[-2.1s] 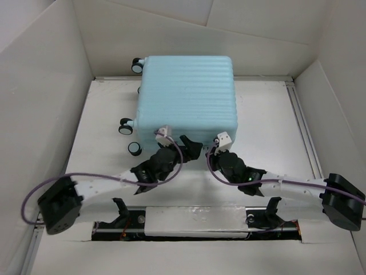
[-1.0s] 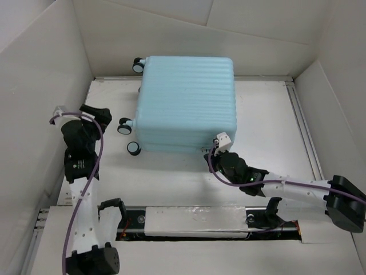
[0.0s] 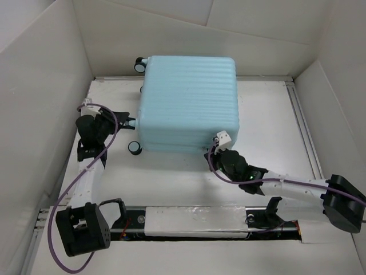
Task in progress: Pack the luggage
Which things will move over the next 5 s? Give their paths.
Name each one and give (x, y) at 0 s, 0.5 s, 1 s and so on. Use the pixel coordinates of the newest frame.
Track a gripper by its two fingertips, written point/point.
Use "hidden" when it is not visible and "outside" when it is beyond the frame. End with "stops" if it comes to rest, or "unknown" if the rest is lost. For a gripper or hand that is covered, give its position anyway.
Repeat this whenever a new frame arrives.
light blue suitcase: (187, 104) (216, 101) (220, 101) (218, 108) (221, 115) (226, 116) (228, 116) (228, 116) (228, 116) (228, 116) (220, 117)
robot's left gripper: (126, 116)/(128, 114) (165, 121)/(167, 120) (182, 126)/(184, 125) (183, 130)/(185, 129) (186, 137)/(188, 137) (167, 121)/(181, 114) (145, 114)/(157, 103) (154, 105)/(162, 93) (160, 97)/(162, 83) (164, 93)/(164, 85) (159, 99)/(159, 92)
robot's right gripper: (204, 155)/(204, 155) (228, 143)/(228, 143) (207, 157)/(207, 157) (204, 166)/(204, 166) (205, 179)/(205, 179) (191, 200)/(198, 190) (207, 195)/(215, 188) (210, 195)/(219, 188) (209, 199)/(218, 192) (221, 183)/(228, 181) (228, 166)/(234, 165)

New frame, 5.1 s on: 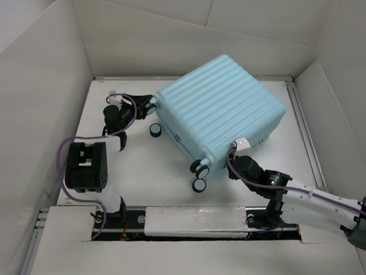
light blue suitcase: (217, 117) (191, 111) (191, 111) (191, 111) (191, 111) (191, 111) (191, 111) (190, 110) stops
robot's left gripper: (152, 103)/(152, 96) (127, 124)/(131, 114) (129, 115)/(144, 111) (178, 94)/(201, 95) (186, 150)/(208, 158) (197, 154)/(218, 163) (205, 155)/(223, 164) (211, 151)/(223, 156) (210, 149)/(220, 153) (199, 151)/(218, 158) (202, 156)/(217, 162)
robot's right gripper: (227, 165)/(232, 163) (228, 145)/(233, 143) (234, 147)/(234, 147) (233, 147)/(235, 147) (229, 152)/(235, 150) (224, 152)/(230, 149) (226, 148)/(230, 146) (226, 146)/(233, 143) (222, 149)/(231, 145) (221, 152)/(230, 147) (219, 152)/(222, 151)

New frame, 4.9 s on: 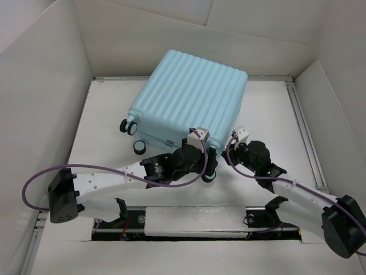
robot's left gripper: (200, 155)/(217, 162) (205, 154)/(218, 160) (206, 152)/(218, 157) (202, 155)/(213, 159) (199, 155)/(209, 159) (193, 152)/(205, 157) (183, 157)/(203, 165) (193, 162)/(206, 168) (186, 160)/(199, 167) stops
robot's right gripper: (219, 153)/(223, 150) (222, 151)/(222, 151) (222, 159)/(222, 159) (219, 165)/(219, 165) (222, 167)/(222, 167) (219, 167)/(219, 167) (218, 167)/(218, 167) (216, 168)/(216, 168) (213, 171)/(213, 171) (194, 176)/(194, 176) (185, 173)/(185, 173)

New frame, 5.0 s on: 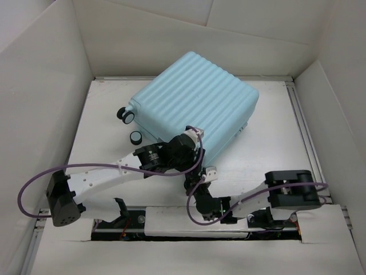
light blue suitcase: (190, 113) (199, 112) (205, 112) (205, 112) (205, 112) (206, 112) (210, 110) (212, 109) (212, 110) (212, 110) (204, 106)
robot's left gripper: (189, 162)/(202, 169) (211, 161)/(223, 167) (177, 109)/(199, 108) (145, 135)/(168, 129) (129, 132)/(152, 125) (135, 126)/(156, 124) (154, 126)/(163, 125) (155, 130)/(163, 128) (156, 131)/(163, 129) (156, 137)/(163, 136) (155, 139)/(161, 138)
robot's right gripper: (185, 173)/(185, 173) (177, 182)/(189, 179) (173, 199)/(192, 191) (193, 173)/(194, 172) (225, 167)/(237, 162) (225, 169)/(239, 165) (242, 160)/(250, 159) (232, 152)/(250, 149) (230, 120)/(251, 117) (259, 120)/(274, 122) (246, 106)/(256, 106)

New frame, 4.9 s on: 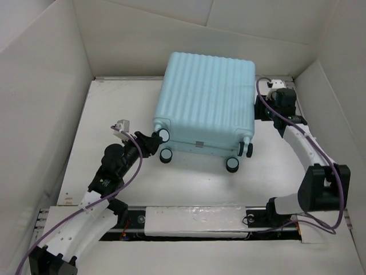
light blue suitcase: (205, 107) (197, 101) stops
robot's left gripper: (155, 138)/(162, 138) (159, 141)/(165, 141) (163, 141)/(169, 140) (162, 141)/(168, 141) (162, 141)/(168, 141) (163, 142)/(169, 142) (166, 142)/(171, 141) (173, 141)/(178, 140) (169, 140)/(173, 140) (169, 137)/(170, 137) (158, 136)/(172, 136)
robot's right gripper: (250, 112)/(259, 111) (219, 85)/(230, 80) (226, 145)/(226, 145) (233, 137)/(237, 136) (235, 135)/(237, 135) (233, 134)/(233, 134) (220, 142)/(220, 142) (162, 174)/(162, 174) (186, 162)/(192, 159) (213, 145)/(226, 143) (216, 138)/(223, 136)

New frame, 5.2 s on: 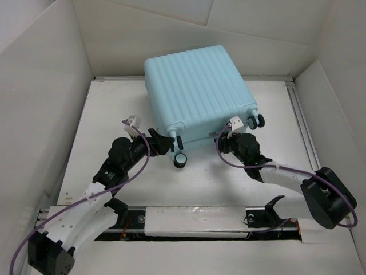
light blue suitcase: (198, 100) (198, 100) (198, 100) (199, 100) (200, 102) (202, 103) (202, 103) (206, 104) stops
robot's left gripper: (159, 138)/(174, 138) (171, 144)/(192, 146) (169, 144)/(188, 143) (170, 141)/(184, 140) (178, 143)/(191, 143) (182, 147)/(195, 147) (185, 146)/(198, 146) (161, 143)/(171, 143) (169, 158)/(179, 158) (177, 157)/(189, 159) (176, 157)/(187, 157)
robot's right gripper: (214, 138)/(221, 135) (211, 140)/(219, 136) (215, 138)/(216, 137) (213, 139)/(213, 139) (192, 154)/(192, 154) (168, 158)/(168, 158) (155, 171)/(164, 167) (159, 195)/(173, 186) (184, 175)/(205, 168) (190, 149)/(211, 141) (183, 150)/(202, 141)

